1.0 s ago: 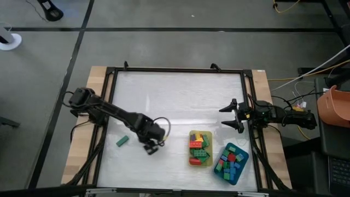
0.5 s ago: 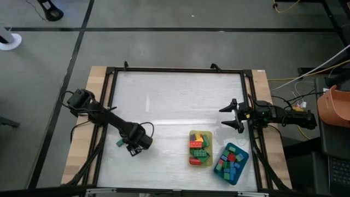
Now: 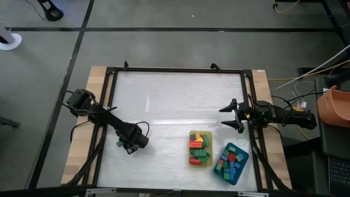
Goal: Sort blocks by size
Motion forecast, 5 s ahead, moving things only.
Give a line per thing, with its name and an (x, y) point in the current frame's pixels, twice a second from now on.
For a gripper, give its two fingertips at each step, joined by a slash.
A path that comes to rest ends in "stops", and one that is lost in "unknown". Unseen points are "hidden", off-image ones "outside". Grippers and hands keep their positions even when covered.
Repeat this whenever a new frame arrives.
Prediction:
long green block: (122, 141) (131, 145) (142, 147) (167, 142) (192, 137) (197, 136) stops
robot's left gripper: (121, 136)/(125, 143) (123, 139)/(126, 143) (146, 147)/(147, 149) (190, 143)/(190, 146) (200, 134)/(201, 137) (198, 134)/(199, 138) (191, 122)/(192, 130) (169, 105)/(170, 114) (149, 93)/(150, 101) (136, 96)/(138, 102) (134, 100)/(135, 106)

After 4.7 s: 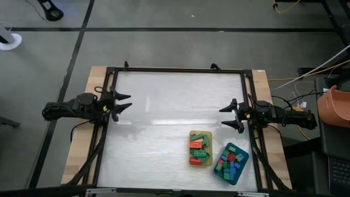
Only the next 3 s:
robot's left gripper: (132, 97)/(133, 103) (136, 101)/(137, 108) (138, 104)/(138, 111) stops

